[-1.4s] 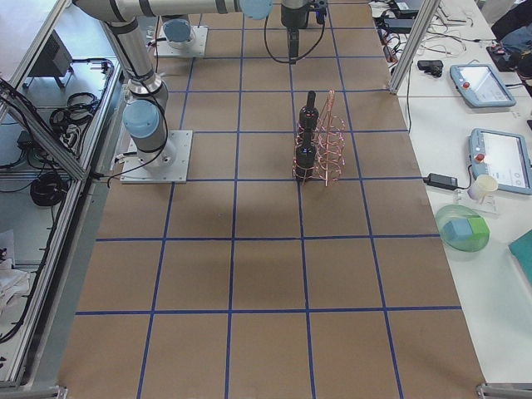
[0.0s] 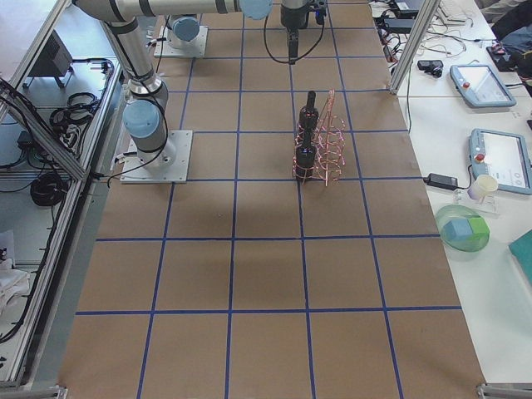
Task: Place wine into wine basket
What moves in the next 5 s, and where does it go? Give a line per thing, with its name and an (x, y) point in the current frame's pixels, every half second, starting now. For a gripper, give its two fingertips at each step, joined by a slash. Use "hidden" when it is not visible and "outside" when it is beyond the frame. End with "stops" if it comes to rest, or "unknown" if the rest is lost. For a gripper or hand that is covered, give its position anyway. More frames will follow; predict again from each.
dark wine bottle: hidden hidden hidden hidden hidden hidden (300, 18) (294, 27) (284, 41) (275, 53) (267, 63)
robot's left gripper: outside outside outside outside outside outside outside outside/(298, 2) (285, 16)/(287, 20) (275, 33)/(277, 38) (268, 40)/(270, 44)

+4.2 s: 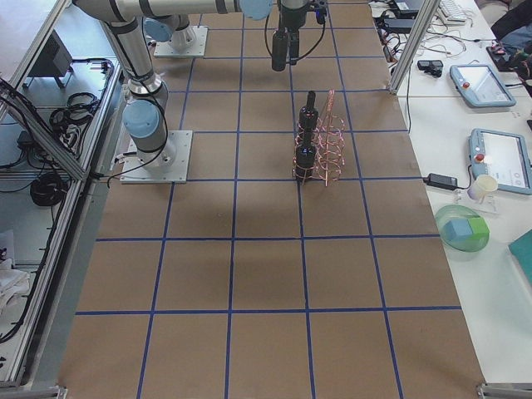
dark wine bottle: (280, 47) (272, 56) (266, 64) (264, 66) stops
robot's left gripper: (282, 23)/(283, 27) (272, 37)/(274, 41) (267, 41)/(269, 45) (267, 42)/(269, 46) (266, 42)/(268, 46) (266, 41)/(269, 48) (273, 27)/(276, 39) outside/(293, 6) outside outside outside
robot's right gripper: (292, 47)/(293, 64) (292, 47)/(293, 64) (292, 47)/(293, 64) (292, 47)/(293, 64) (292, 46)/(293, 63) (290, 42)/(293, 59) (288, 42)/(291, 58) (281, 33)/(284, 48) (270, 23)/(272, 36) (265, 23)/(267, 36) (264, 30)/(267, 43)

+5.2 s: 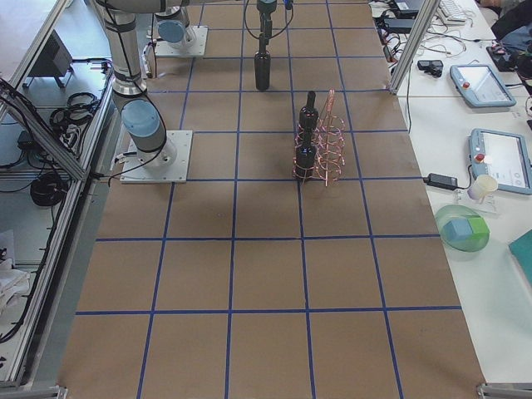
robot's right gripper: (263, 32)/(266, 44) (260, 36)/(263, 48) (258, 39)/(260, 49) (258, 43)/(259, 48) (259, 44)/(259, 45) (258, 42)/(259, 45) (258, 34)/(260, 47) (260, 34)/(262, 47) (260, 39)/(261, 46) stops

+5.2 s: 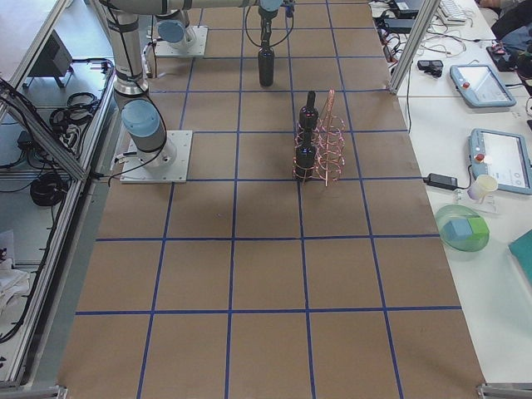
dark wine bottle: (266, 62) (275, 69) (280, 77) (278, 90) (284, 99) (295, 107) (306, 114) (309, 116) (311, 117) stops
robot's right gripper: (264, 40)/(265, 45) (272, 43)/(273, 48) (276, 52)/(277, 57) (274, 64)/(275, 70) (277, 76)/(280, 82) (290, 83)/(293, 90) (302, 90)/(305, 96) (308, 92)/(312, 98) (311, 94)/(315, 100) (310, 95)/(313, 102) (307, 95)/(310, 102)

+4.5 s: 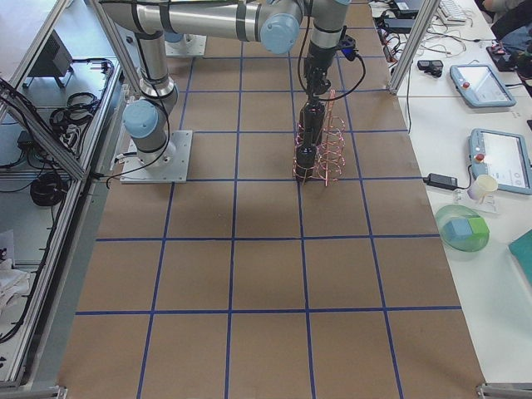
dark wine bottle: (313, 118) (312, 120) (311, 122) (311, 125) (311, 129) (311, 133) (311, 136) stops
robot's right gripper: (310, 95)/(314, 102) (307, 95)/(310, 102) (307, 97)/(311, 103) (309, 102)/(313, 109) (310, 106)/(314, 113) (310, 109)/(313, 115) (310, 113)/(313, 120) (309, 115)/(312, 121) (305, 101)/(314, 119) (300, 72)/(307, 90) (293, 41)/(296, 58)

